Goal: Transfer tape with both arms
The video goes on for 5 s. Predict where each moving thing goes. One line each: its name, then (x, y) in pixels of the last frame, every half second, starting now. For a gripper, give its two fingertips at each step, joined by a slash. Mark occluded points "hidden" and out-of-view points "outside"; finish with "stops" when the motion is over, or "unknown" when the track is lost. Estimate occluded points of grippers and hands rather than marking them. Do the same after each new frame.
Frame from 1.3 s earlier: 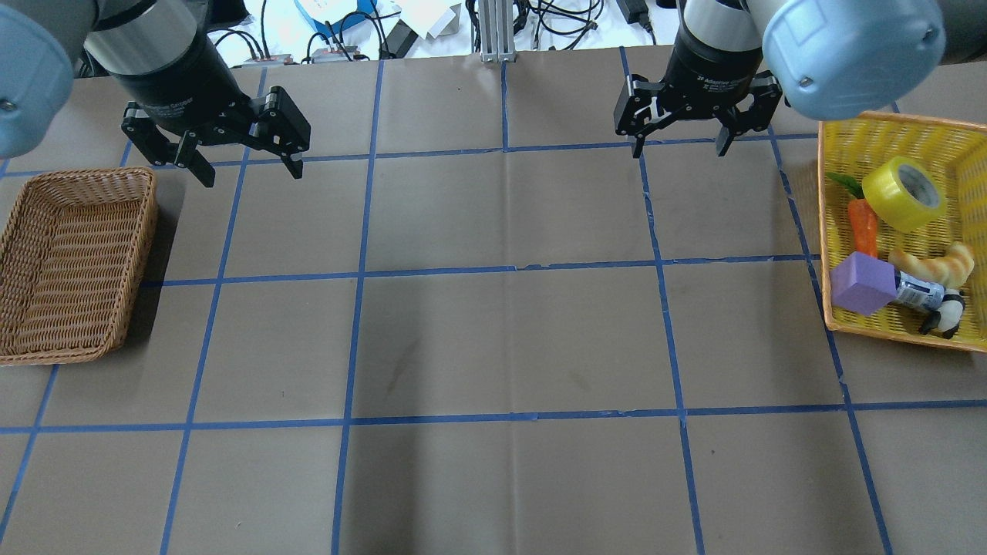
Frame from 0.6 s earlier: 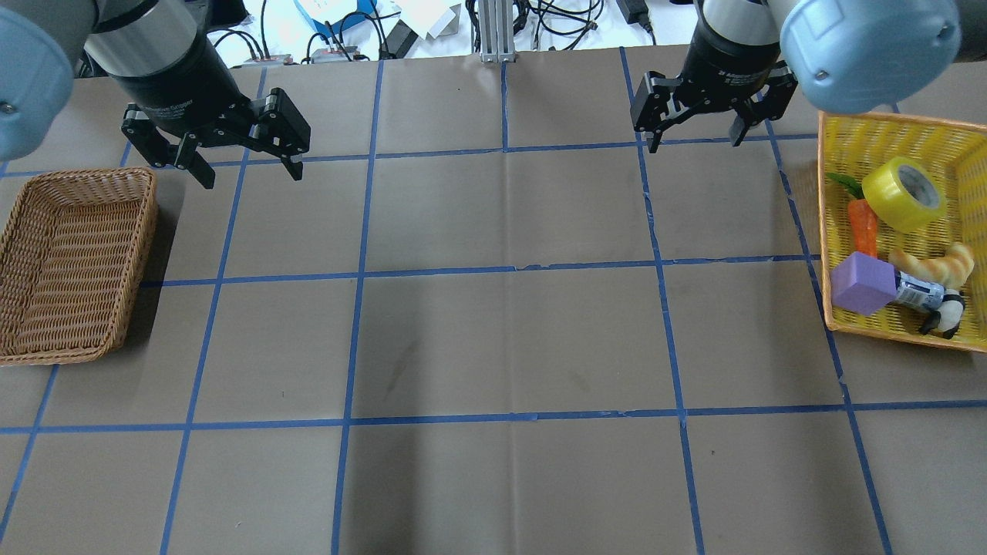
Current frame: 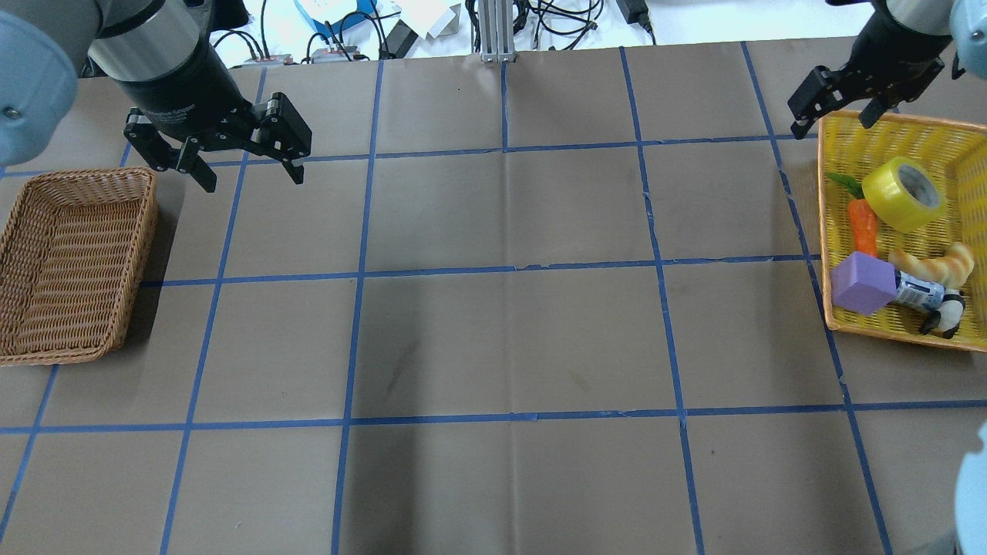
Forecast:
yellow tape roll: (904, 193) (904, 193) (900, 193) (894, 195) (895, 186) (870, 160) (692, 165) (546, 253) (487, 288) (480, 291) (481, 293)
robot's left gripper: (218, 186)/(298, 178) (218, 187)/(298, 179) (218, 186)/(298, 178) (218, 186)/(298, 178) (218, 186)/(298, 178) (217, 186)/(298, 178) (218, 185)/(298, 177) (212, 184)/(293, 176) (216, 206)/(293, 197) (282, 248)/(347, 222) (423, 279)/(474, 257)
robot's right gripper: (798, 133)/(863, 123) (870, 139)/(921, 134) (871, 153)/(913, 152) (855, 179)/(883, 181) (874, 188)/(883, 189) (847, 143)/(859, 144) (646, 164)/(660, 163) (490, 254)/(504, 255) (463, 236)/(501, 234) (563, 152)/(629, 146) (668, 153)/(741, 149)

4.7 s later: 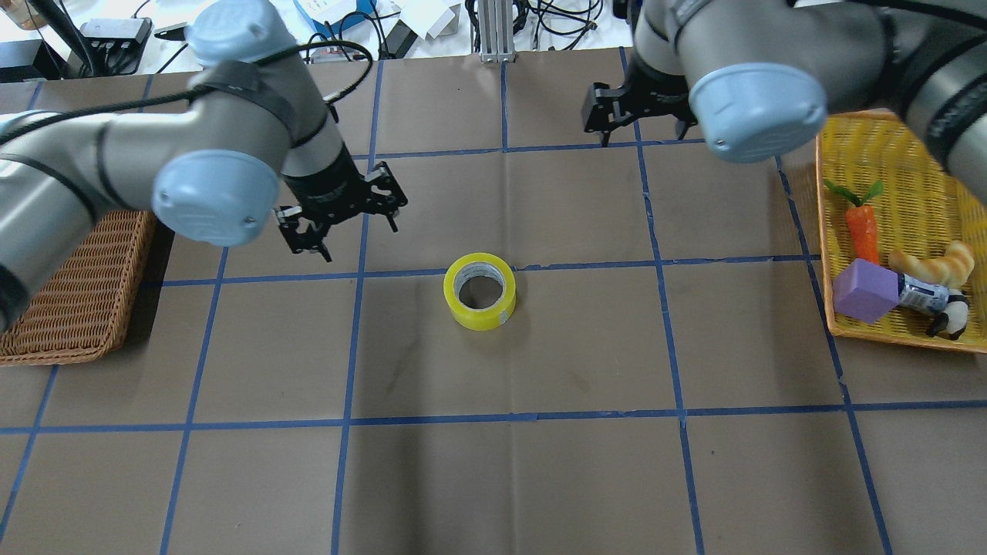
yellow tape roll: (480, 291) (481, 294) (474, 291) (465, 286) (457, 282) (336, 241) (169, 229) (78, 248) (71, 264) stops
robot's left gripper: (329, 255)/(390, 228) (440, 285)/(490, 266) (445, 289)/(497, 277) (429, 307)/(479, 305) (432, 296)/(445, 295) (321, 246)/(333, 245) (115, 216)/(128, 218) (37, 249)/(48, 251) (14, 241)/(51, 248) (61, 205)/(120, 199) (208, 186)/(282, 172)
robot's right gripper: (605, 142)/(674, 136) (673, 159)/(747, 154) (677, 164)/(750, 157) (676, 163)/(750, 156) (676, 160)/(750, 153) (676, 162)/(749, 155) (676, 166)/(748, 157) stops

